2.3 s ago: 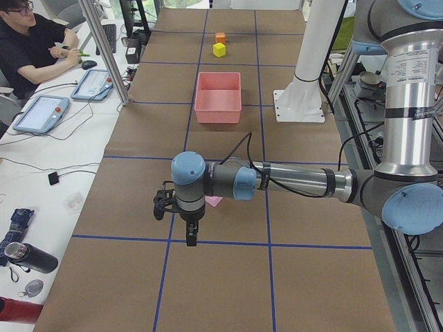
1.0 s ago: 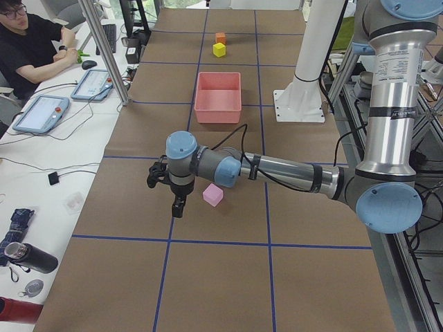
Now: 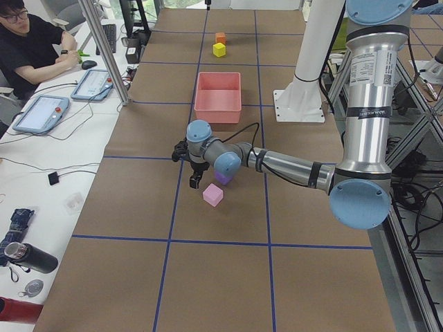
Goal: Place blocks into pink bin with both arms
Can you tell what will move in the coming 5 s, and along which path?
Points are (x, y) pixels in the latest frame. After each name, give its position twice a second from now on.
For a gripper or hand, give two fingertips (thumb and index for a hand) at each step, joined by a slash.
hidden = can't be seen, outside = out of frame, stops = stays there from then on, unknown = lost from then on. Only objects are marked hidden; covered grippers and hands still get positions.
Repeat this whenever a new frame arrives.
pink block: (213, 195) (213, 195) (213, 195) (213, 195) (213, 195) (211, 186) (204, 161) (198, 136) (197, 115) (206, 101) (214, 87)
hand on the left: (75, 53)/(81, 57) (75, 55)/(81, 59) (67, 50)/(72, 46) (67, 50)/(72, 49) (66, 50)/(72, 52) (66, 50)/(72, 53) (66, 50)/(72, 54) (66, 50)/(72, 54) (67, 50)/(73, 55) (69, 51)/(75, 56) (71, 53)/(77, 57)
robot's left gripper: (197, 187)/(205, 171) (204, 194)/(214, 179) (206, 198)/(216, 183) (207, 200)/(217, 185) (208, 202)/(218, 187) (212, 201)/(219, 188) (205, 196)/(210, 186) (191, 159)/(194, 149) (204, 109)/(202, 100) (220, 92)/(217, 84) (222, 83)/(219, 76)
robot's right gripper: (208, 10)/(206, 5) (208, 10)/(206, 5) (208, 10)/(206, 5) (208, 11)/(206, 6) (208, 11)/(206, 6) (208, 11)/(206, 6) (208, 11)/(206, 6) (209, 13)/(206, 8) (210, 28)/(206, 23) (213, 41)/(208, 36) (216, 46)/(210, 41)

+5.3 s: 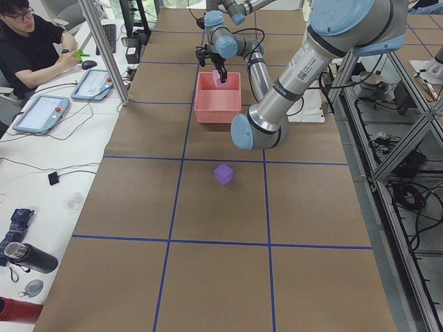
pink block: (219, 78) (221, 78) (223, 78) (225, 79) (229, 89) (233, 100) (233, 102) (233, 102) (233, 102) hidden hidden
yellow block: hidden hidden hidden hidden hidden (214, 41) (208, 34) (210, 44) (215, 61) (219, 69) (221, 75)
hand on the left: (73, 53)/(79, 58) (72, 54)/(79, 58) (71, 53)/(77, 57) (62, 44)/(68, 44) (55, 37)/(61, 39) (47, 31)/(54, 35) (46, 30)/(54, 34) stops
hand on the right: (64, 58)/(60, 63) (64, 58)/(59, 63) (64, 59)/(59, 63) (63, 62)/(58, 66) (57, 46)/(51, 47) (50, 29)/(45, 29) (49, 26)/(43, 26) stops
robot's left gripper: (223, 83)/(220, 76) (225, 82)/(222, 75) (227, 83)/(223, 76) (227, 84)/(224, 77) (228, 84)/(225, 77) (229, 85)/(225, 74) (221, 87)/(220, 76) (221, 109)/(223, 96) (224, 123)/(230, 111) (225, 134)/(234, 122) (227, 153)/(237, 140)
robot's right gripper: (217, 47)/(211, 42) (219, 49)/(213, 43) (221, 50)/(215, 44) (223, 51)/(217, 45) (222, 51)/(218, 47) (218, 43)/(215, 40) (209, 33)/(207, 31) (208, 41)/(207, 38) (216, 62)/(216, 59) (222, 74)/(222, 70) (222, 78)/(222, 73)

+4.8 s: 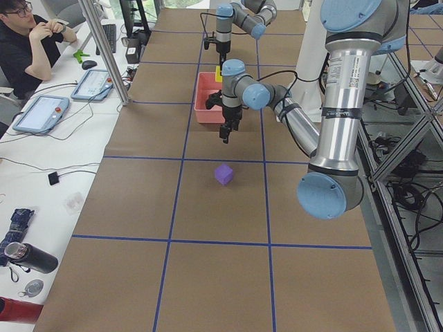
yellow block: (221, 74) (222, 76) (222, 79) (222, 87) (221, 93) stops
robot's left gripper: (226, 144)/(235, 132) (226, 160)/(234, 147) (222, 164)/(230, 151) (222, 166)/(230, 152) (221, 169)/(228, 156) (221, 173)/(228, 160) (221, 174)/(229, 160) (221, 176)/(228, 163) stops
robot's right gripper: (222, 76)/(223, 72) (222, 79)/(222, 74) (223, 81)/(223, 76) (223, 82)/(224, 75) (223, 81)/(224, 73) (219, 70)/(221, 63) (209, 44)/(211, 37) (205, 30)/(206, 23) stops

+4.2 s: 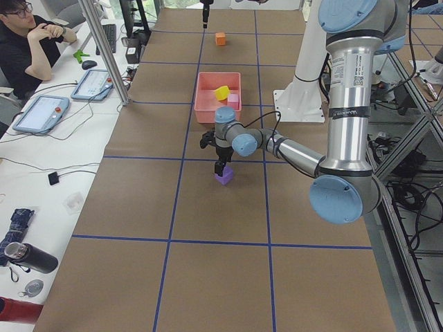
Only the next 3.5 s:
purple block: (224, 174) (224, 174) (224, 174) (222, 172) (220, 167) (215, 145) (210, 122) (205, 99)
robot's left gripper: (220, 176)/(228, 163) (220, 177)/(228, 164) (220, 180)/(228, 167) (220, 179)/(226, 168) (216, 172)/(221, 163) (203, 136)/(207, 128) (199, 108)/(202, 101) (201, 101)/(204, 94)
robot's right gripper: (205, 29)/(206, 22) (206, 29)/(206, 22) (207, 27)/(206, 19) (209, 24)/(206, 15) (212, 20)/(209, 11) (216, 24)/(212, 17) (220, 29)/(216, 24) (219, 32)/(217, 27)

